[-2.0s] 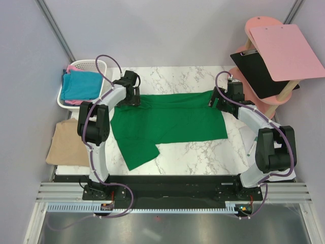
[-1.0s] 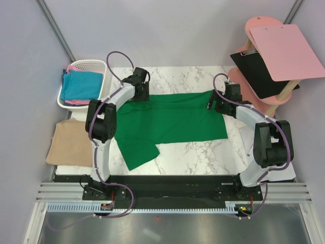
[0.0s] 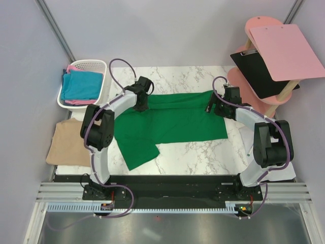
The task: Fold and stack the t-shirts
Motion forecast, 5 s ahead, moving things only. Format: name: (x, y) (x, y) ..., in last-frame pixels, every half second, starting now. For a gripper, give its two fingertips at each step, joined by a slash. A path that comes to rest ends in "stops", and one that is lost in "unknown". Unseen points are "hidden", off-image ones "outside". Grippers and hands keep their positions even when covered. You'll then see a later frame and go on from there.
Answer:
green t-shirt: (163, 123) (163, 123) (163, 123) (163, 123) (163, 123) (163, 123) (166, 117) (163, 113) (163, 112) (165, 113) (166, 115)
robot's left gripper: (141, 111)/(141, 111) (132, 139)/(148, 138) (132, 150)/(149, 150) (132, 159)/(149, 162) (142, 162)/(142, 162) (136, 157)/(136, 157) (131, 130)/(131, 130) (124, 114)/(124, 114) (129, 106)/(129, 106) (124, 113)/(124, 113) (123, 113)/(123, 113)
robot's right gripper: (206, 110)/(220, 114) (211, 114)/(226, 118) (216, 127)/(229, 131) (221, 131)/(222, 131) (220, 131)/(220, 131) (219, 131)/(219, 131) (217, 121)/(217, 121) (213, 116)/(213, 116) (212, 109)/(212, 109) (219, 123)/(219, 123) (221, 127)/(221, 127)

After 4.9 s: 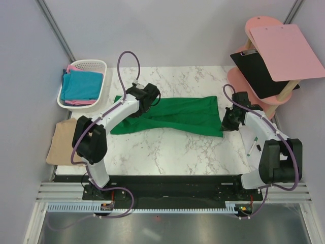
green t-shirt: (166, 115) (164, 113) (165, 112) (163, 112) (163, 112) (163, 112) (163, 112) (166, 112) (170, 113) stops
robot's left gripper: (122, 114)/(122, 114) (125, 108)/(125, 108) (128, 97)/(130, 98) (118, 104)/(134, 107) (124, 118)/(140, 119) (125, 118)/(141, 118) (123, 118)/(139, 118) (123, 118)/(139, 119) (121, 122)/(137, 122) (136, 132)/(136, 132) (139, 131)/(139, 131)
robot's right gripper: (221, 130)/(221, 130) (215, 117)/(216, 118) (210, 102)/(224, 107) (210, 116)/(219, 115) (208, 128)/(216, 125) (212, 125)/(212, 125) (213, 113)/(213, 113) (219, 116)/(219, 116) (215, 109)/(229, 105) (214, 103)/(214, 103) (212, 104)/(212, 104)

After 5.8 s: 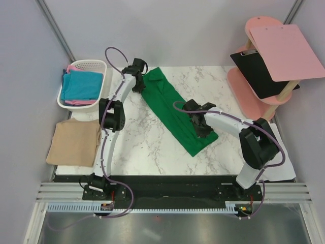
green t-shirt: (174, 110) (174, 110) (174, 110) (173, 111) (167, 120) (162, 128) (164, 124) (169, 117) (169, 117) (172, 117) (176, 118)
robot's left gripper: (140, 92)/(140, 92) (136, 119)/(147, 116) (172, 144)/(182, 142) (188, 149)/(188, 149) (159, 163)/(159, 163) (141, 170)/(154, 167) (141, 156)/(154, 153) (143, 155)/(153, 154) (155, 149)/(155, 149) (156, 146)/(156, 146) (156, 145)/(156, 145)
robot's right gripper: (205, 137)/(205, 137) (207, 125)/(207, 125) (210, 113)/(210, 113) (210, 112)/(210, 112) (190, 113)/(199, 113) (169, 98)/(176, 99) (168, 95)/(168, 95) (180, 93)/(188, 94) (176, 84)/(176, 84) (168, 94)/(168, 94) (186, 96)/(186, 96)

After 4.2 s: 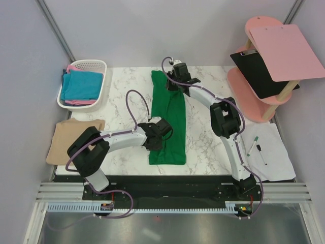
green t-shirt: (169, 117) (175, 117) (177, 118) (177, 118) (177, 118) (177, 118) (177, 118) (177, 118) (173, 120) stops
robot's left gripper: (156, 148)/(156, 148) (156, 145)/(156, 145) (156, 145)/(156, 145) (156, 145)/(156, 145) (156, 145)/(156, 145) (156, 145)/(156, 145) (156, 145)/(156, 145) (148, 145)/(161, 145) (145, 135)/(161, 134) (138, 148)/(153, 148) (143, 157)/(152, 156)
robot's right gripper: (166, 87)/(166, 87) (177, 94)/(177, 94) (187, 95)/(187, 95) (191, 94)/(191, 94) (183, 79)/(183, 79) (186, 84)/(186, 84) (201, 83)/(201, 83) (198, 81)/(198, 81) (186, 82)/(186, 82) (194, 93)/(206, 95) (196, 146)/(203, 149)

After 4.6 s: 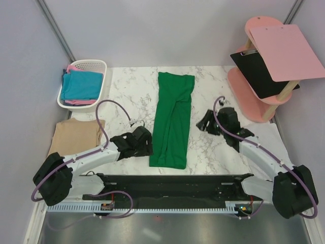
green t-shirt: (172, 120) (172, 120) (172, 120) (172, 119) (173, 113) (174, 106) (174, 105) (174, 105) (174, 105) (173, 109) (170, 116)
robot's left gripper: (140, 152)/(152, 151) (143, 158)/(152, 157) (151, 158)/(154, 158) (152, 160)/(152, 160) (160, 140)/(160, 140) (160, 121)/(160, 121) (159, 110)/(166, 109) (146, 112)/(160, 110) (147, 134)/(157, 132) (156, 132)/(156, 132) (154, 146)/(154, 146)
robot's right gripper: (197, 125)/(205, 128) (193, 152)/(200, 155) (180, 165)/(186, 168) (184, 166)/(184, 166) (183, 148)/(183, 148) (183, 123)/(183, 123) (184, 112)/(185, 112) (181, 102)/(197, 104) (187, 131)/(198, 134) (181, 132)/(181, 132) (185, 137)/(185, 137)

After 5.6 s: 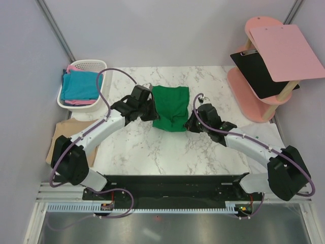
green t-shirt: (171, 108) (171, 105) (171, 101) (172, 95) (172, 95) (172, 95) (166, 115) (162, 125) stops
robot's left gripper: (159, 117)/(159, 117) (158, 100)/(158, 100) (157, 89)/(157, 89) (150, 87)/(161, 83) (147, 108)/(159, 103) (164, 110)/(164, 110) (152, 134)/(152, 134) (134, 127)/(149, 124) (138, 120)/(151, 117) (143, 111)/(148, 110) (146, 112)/(146, 112)
robot's right gripper: (185, 125)/(185, 125) (183, 100)/(183, 100) (183, 90)/(183, 90) (178, 82)/(187, 85) (186, 85)/(199, 89) (189, 99)/(202, 103) (185, 109)/(200, 108) (175, 111)/(188, 108) (167, 108)/(176, 105) (167, 113)/(175, 110) (171, 115)/(173, 115)

